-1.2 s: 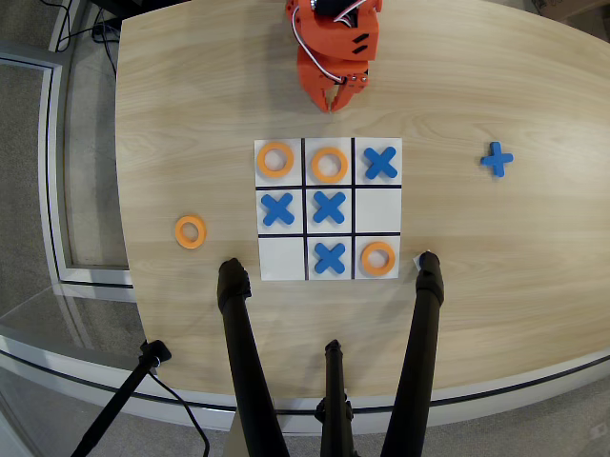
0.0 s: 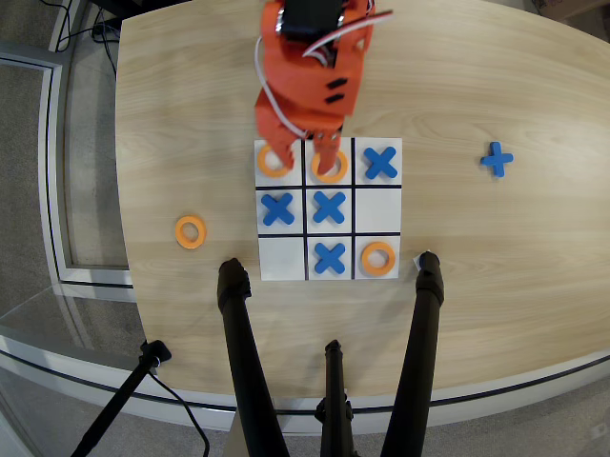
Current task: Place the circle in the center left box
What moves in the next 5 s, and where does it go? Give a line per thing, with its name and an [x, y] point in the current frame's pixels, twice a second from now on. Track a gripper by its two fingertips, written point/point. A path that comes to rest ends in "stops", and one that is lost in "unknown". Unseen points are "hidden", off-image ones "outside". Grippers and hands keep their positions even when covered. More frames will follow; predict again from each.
orange ring: [190, 231] hidden hidden hidden hidden hidden hidden hidden hidden [384, 189] [380, 208]
gripper: [298, 164]/[315, 168] [234, 233]/[249, 240] [196, 249]/[216, 260] [195, 237]/[213, 248] [193, 237]/[210, 248] [197, 229]/[209, 238] [203, 226]/[205, 227] [241, 227]/[243, 229] [355, 201]/[358, 202] [405, 184]/[408, 185] [392, 210]/[395, 211]

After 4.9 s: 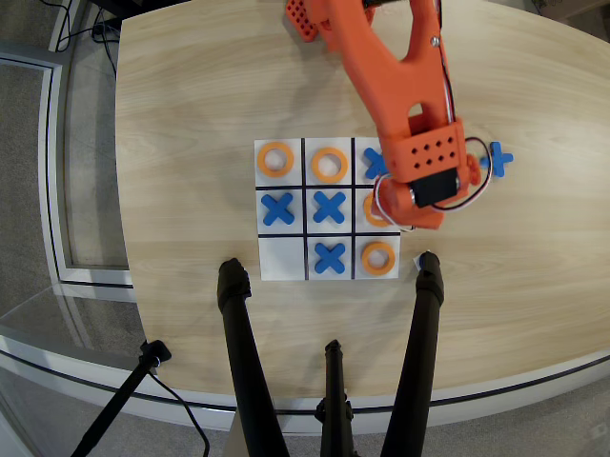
gripper: [394, 207]/[397, 208] [390, 208]/[393, 209] [389, 209]/[392, 210] [389, 205]/[393, 206] [392, 212]/[407, 215] [368, 200]/[402, 204] [342, 141]/[371, 141] [328, 118]/[328, 118] [251, 66]/[251, 66] [240, 20]/[240, 20] [240, 19]/[240, 19]

